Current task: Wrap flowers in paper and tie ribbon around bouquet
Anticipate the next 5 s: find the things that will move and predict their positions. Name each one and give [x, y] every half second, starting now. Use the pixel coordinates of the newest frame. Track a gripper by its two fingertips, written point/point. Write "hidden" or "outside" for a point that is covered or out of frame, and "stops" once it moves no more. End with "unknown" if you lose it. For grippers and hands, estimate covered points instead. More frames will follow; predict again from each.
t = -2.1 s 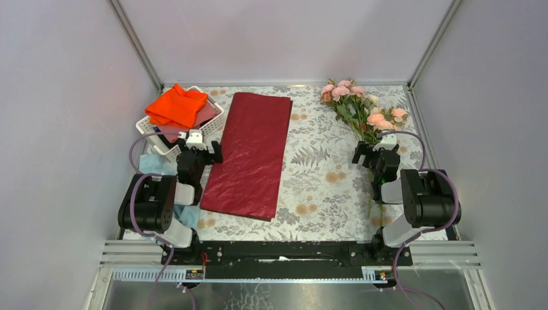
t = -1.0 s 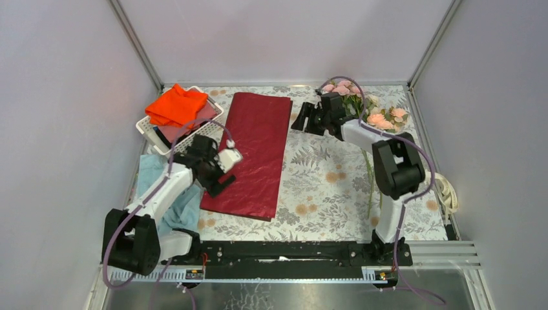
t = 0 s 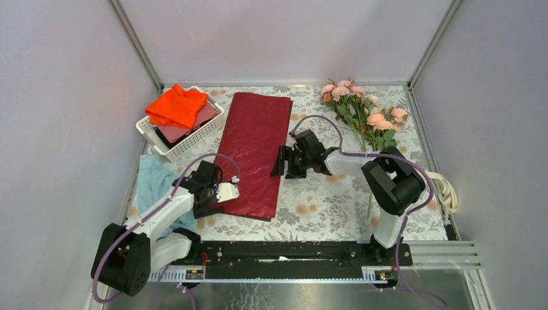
dark red wrapping paper: [249, 156] [258, 148] [261, 146] [262, 146] [264, 146] [266, 145] [269, 145] [271, 145] [274, 144] [276, 144] [253, 135]
robot's left gripper: [196, 188]/[201, 210] [211, 191]/[211, 191] [210, 180]/[213, 184] [201, 178]/[218, 186] [220, 170]/[234, 180] [227, 170]/[241, 181] [231, 171]/[244, 182] [230, 171]/[243, 184] [253, 171]/[259, 194] [247, 164]/[250, 171] [211, 124]/[211, 124]
robot's right gripper: [271, 175]/[285, 177] [270, 176]/[286, 179] [285, 189]/[302, 192] [277, 187]/[292, 190] [266, 177]/[281, 181] [275, 177]/[290, 181] [265, 177]/[278, 180] [267, 174]/[268, 175] [265, 162]/[265, 162] [266, 159]/[266, 159] [298, 130]/[316, 134]

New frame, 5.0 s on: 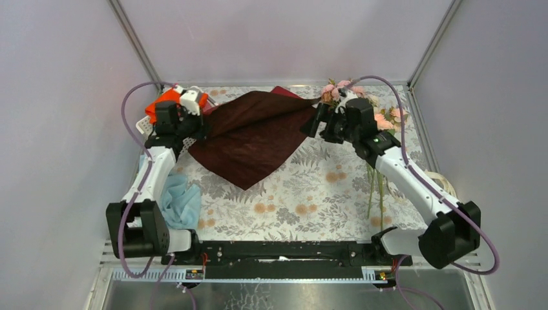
dark red wrapping paper: [252, 134] [241, 134] [241, 130] [245, 128] [257, 131] [270, 135] [277, 142] [272, 156] stops
pink flower stem: [352, 125] [352, 125] [352, 125] [352, 125] [352, 125] [352, 125] [352, 125] [352, 125] [352, 125] [352, 124] [361, 106]
robot's left gripper: [210, 125]/[210, 125] [194, 135]/[194, 135] [194, 132]/[194, 132] [206, 127]/[206, 127] [206, 126]/[206, 126] [210, 133]/[210, 133] [216, 151]/[216, 151] [191, 157]/[210, 153] [239, 148]/[253, 161] [268, 147]/[280, 161] [273, 137]/[285, 146]
robot's right gripper: [300, 129]/[319, 133] [274, 165]/[292, 158] [258, 224]/[254, 200] [211, 202]/[223, 180] [259, 185]/[265, 179] [275, 165]/[275, 165] [276, 229]/[289, 205] [295, 161]/[315, 154] [349, 131]/[362, 131] [350, 129]/[357, 129] [363, 124]/[363, 124]

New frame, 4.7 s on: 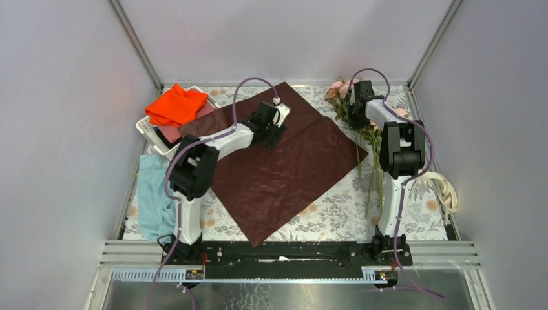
dark red wrapping paper: [271, 159] [272, 160] [273, 161] [273, 161] [273, 161] [273, 161] [276, 161] [288, 165] stops
pink flower stem: [353, 122] [369, 93] [333, 87] [256, 144] [254, 145] [254, 145] [253, 145] [262, 149] stops
robot's left gripper: [259, 133]/[272, 142] [298, 142]/[308, 152] [284, 126]/[298, 137] [176, 125]/[197, 124] [178, 150]/[199, 150] [191, 157]/[209, 156] [216, 157]/[216, 157] [223, 163]/[223, 163] stops
robot's right gripper: [354, 129]/[354, 129] [381, 99]/[381, 99] [336, 99]/[336, 99] [261, 136]/[281, 137] [346, 135]/[367, 141] [332, 137]/[348, 139] [343, 142]/[343, 143] [353, 122]/[365, 125] [345, 118]/[353, 122] [349, 124]/[358, 127] [353, 124]/[353, 124]

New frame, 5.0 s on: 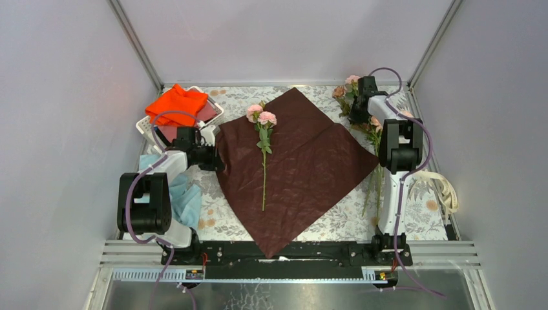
pink flower stem: [367, 124] [396, 56] [345, 65] [287, 142] [304, 151] stops
large peach flower stem: [380, 162] [380, 162] [380, 162] [380, 162] [380, 162] [380, 162] [380, 162] [384, 98] [336, 113] [295, 150] [295, 150]
small peach flower stem: [386, 154] [386, 154] [386, 154] [386, 154] [386, 154] [386, 154] [386, 154] [399, 153] [405, 152] stops
white flower stem: [378, 140] [378, 140] [378, 140] [378, 140] [378, 140] [378, 140] [378, 140] [386, 142] stops
robot's left gripper: [225, 166]/[225, 166] [227, 167]/[227, 167] [227, 167]/[227, 167] [227, 167]/[227, 167] [204, 150]/[223, 154] [201, 146]/[221, 152] [203, 147]/[222, 153] [203, 148]/[222, 154] [202, 149]/[222, 154] stops
robot's right gripper: [353, 123]/[353, 123] [396, 67]/[396, 67] [341, 59]/[341, 59] [276, 145]/[293, 145] [357, 145]/[366, 148] [378, 172]/[384, 176] [380, 171]/[384, 173] [419, 132]/[419, 132] [303, 128]/[303, 128] [339, 124]/[358, 131] [391, 133]/[401, 136]

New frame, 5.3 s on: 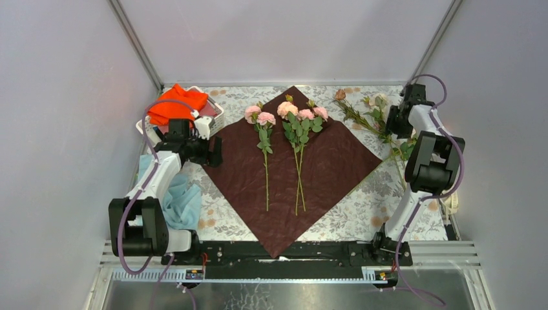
white flower stem: [390, 143] [390, 142] [395, 123] [400, 85] [392, 61] [345, 85] [343, 93] [353, 94] [311, 70] [312, 70] [300, 77]
rust-colored rose sprig: [364, 120] [365, 120] [368, 116] [376, 105] [396, 98] [347, 119] [342, 127] [346, 128] [319, 98] [316, 101] [307, 105]
robot's left gripper: [203, 155]/[222, 160] [203, 156]/[222, 161] [203, 155]/[222, 161] [203, 154]/[222, 160] [203, 154]/[222, 159] [255, 128]/[269, 144] [329, 142]/[335, 154] [322, 141]/[322, 141] [300, 116]/[300, 116] [301, 118]/[301, 118] [297, 122]/[297, 122]
robot's right gripper: [387, 135]/[397, 137] [387, 145]/[392, 146] [386, 144]/[386, 144] [409, 90]/[409, 90] [405, 72]/[405, 72] [333, 114]/[333, 114] [336, 109]/[336, 109] [330, 109]/[353, 113] [326, 125]/[346, 123] [304, 105]/[322, 95] [303, 94]/[320, 83]

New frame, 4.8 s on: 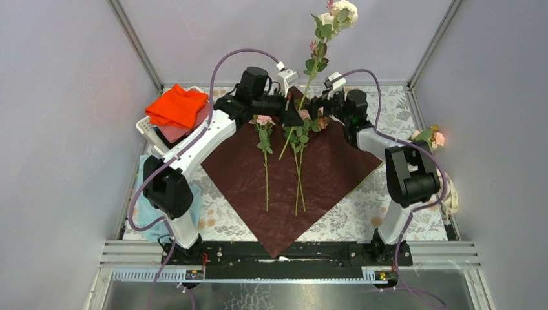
white flower stem: [315, 71] [272, 90] [264, 102] [256, 117] [261, 121] [288, 136] [295, 140] stops
rust-colored rose sprig: [314, 104] [294, 105] [293, 105] [292, 105] [304, 96] [339, 51] [311, 80] [263, 130] [265, 144] [269, 125] [279, 139]
robot's left gripper: [302, 121]/[302, 121] [270, 137]/[270, 137] [262, 146]/[262, 146] [256, 155]/[256, 155] [260, 155]/[260, 155] [275, 168]/[289, 166] [256, 110]/[273, 126] [250, 110]/[256, 139] [250, 144]/[250, 144] [266, 128]/[266, 128] [282, 143]/[282, 143]
robot's right gripper: [305, 104]/[322, 92] [311, 105]/[328, 100] [307, 91]/[322, 86] [301, 109]/[308, 106] [310, 95]/[310, 95] [348, 52]/[348, 52] [342, 68]/[342, 68] [291, 130]/[291, 130] [289, 143]/[289, 143] [336, 98]/[362, 89] [389, 136]/[411, 146]

